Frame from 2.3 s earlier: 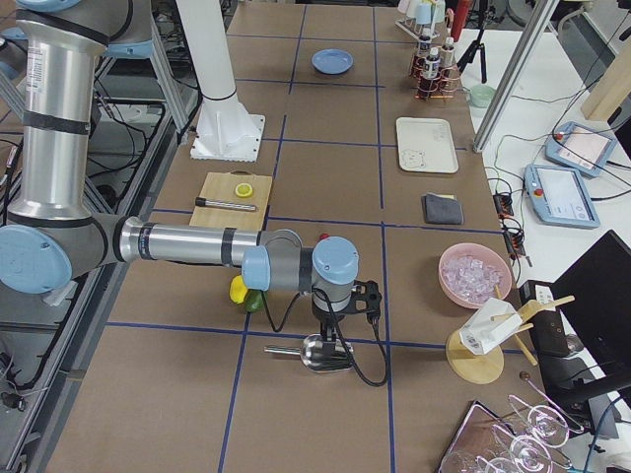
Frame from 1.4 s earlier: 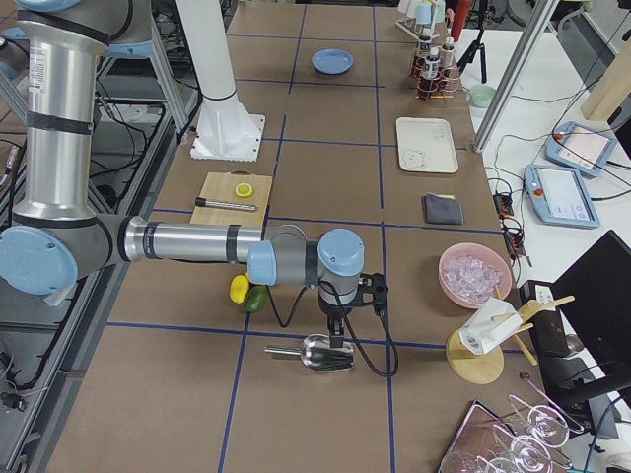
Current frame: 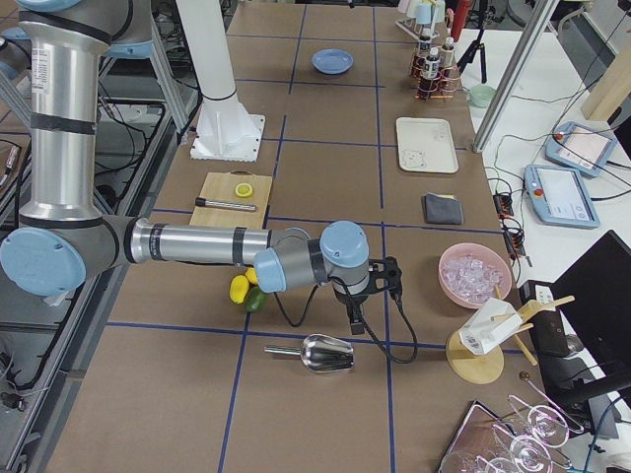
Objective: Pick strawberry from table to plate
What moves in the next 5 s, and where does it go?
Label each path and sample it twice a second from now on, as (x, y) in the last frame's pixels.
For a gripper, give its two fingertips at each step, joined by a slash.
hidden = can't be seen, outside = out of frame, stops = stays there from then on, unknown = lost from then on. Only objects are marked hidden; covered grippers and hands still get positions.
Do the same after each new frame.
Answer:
blue plate: (332, 61) (332, 61) (332, 61) (332, 62) (337, 64) (345, 67) (342, 89) (337, 117) (332, 138) stops
robot's left gripper: (361, 10)/(351, 15) (352, 38)/(346, 44) (344, 51)/(342, 54) (341, 54)/(339, 57) (341, 56)/(340, 56) (350, 58)/(350, 58) (353, 91)/(353, 91) (337, 120)/(337, 121) (335, 126)/(335, 127) (337, 121)/(336, 125) (362, 75)/(357, 85)
robot's right gripper: (353, 293)/(357, 327) (351, 296)/(355, 330) (350, 297)/(354, 331) (350, 297)/(354, 331) (351, 296)/(354, 331) (351, 296)/(354, 330) (351, 296)/(354, 330) (351, 296)/(354, 330) (351, 296)/(354, 330) (352, 294)/(355, 329) (360, 276)/(367, 309)

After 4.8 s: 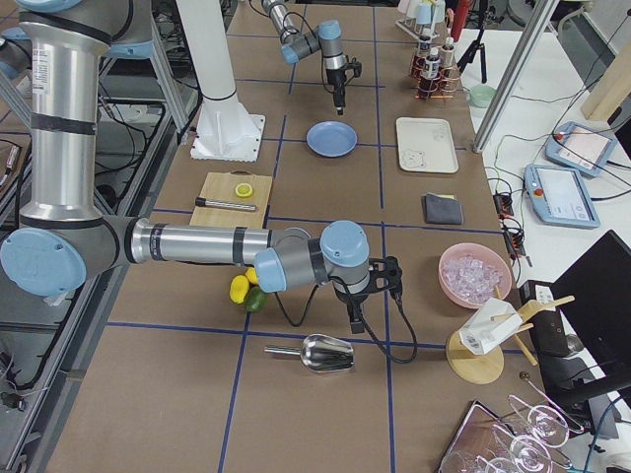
red strawberry: hidden hidden (323, 238) (323, 238) (323, 238) (323, 238) (323, 238) (323, 238) (323, 238) (323, 238) (326, 221)
robot's left gripper: (347, 103)/(344, 111) (378, 42)/(370, 53) outside outside outside stops
robot's right gripper: (355, 288)/(360, 322) (363, 266)/(371, 299) (363, 244)/(370, 274) (354, 224)/(361, 252) (337, 214)/(340, 238) (325, 218)/(326, 240) (326, 226)/(327, 245) (327, 226)/(328, 242) (328, 228)/(329, 243) (329, 232)/(330, 246) (330, 231)/(330, 238)

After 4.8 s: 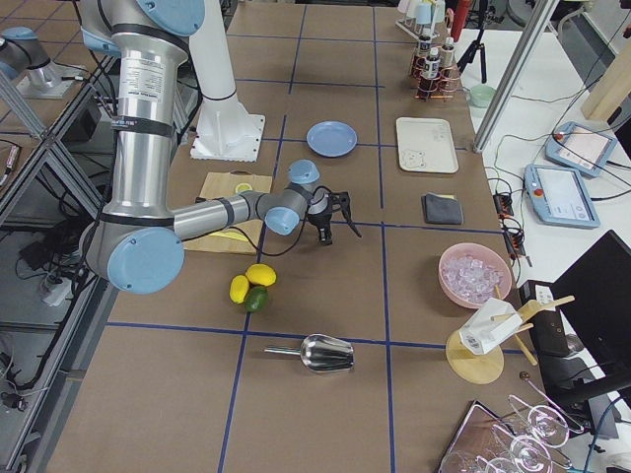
red strawberry: (323, 238) (329, 204) (334, 169) (338, 138) (334, 134) (332, 137) stops
robot's right gripper: (329, 236)/(330, 244) (333, 216)/(333, 223) (341, 170)/(341, 177) (342, 136)/(341, 142) (338, 132)/(336, 137) (334, 136)/(333, 140) (335, 140)/(333, 145) (340, 130)/(336, 142) (370, 138)/(370, 155) (395, 194)/(406, 216) (370, 274)/(376, 305)

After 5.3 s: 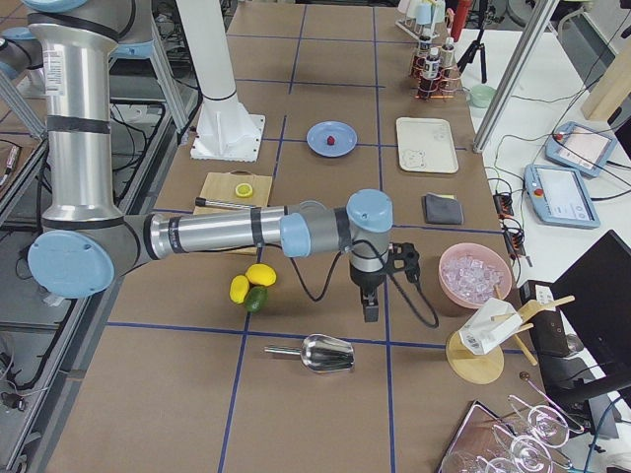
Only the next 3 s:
robot's right gripper: (346, 312)/(346, 347) (329, 322)/(330, 358) (322, 324)/(323, 360) (319, 327)/(319, 363) (323, 306)/(323, 341) stops

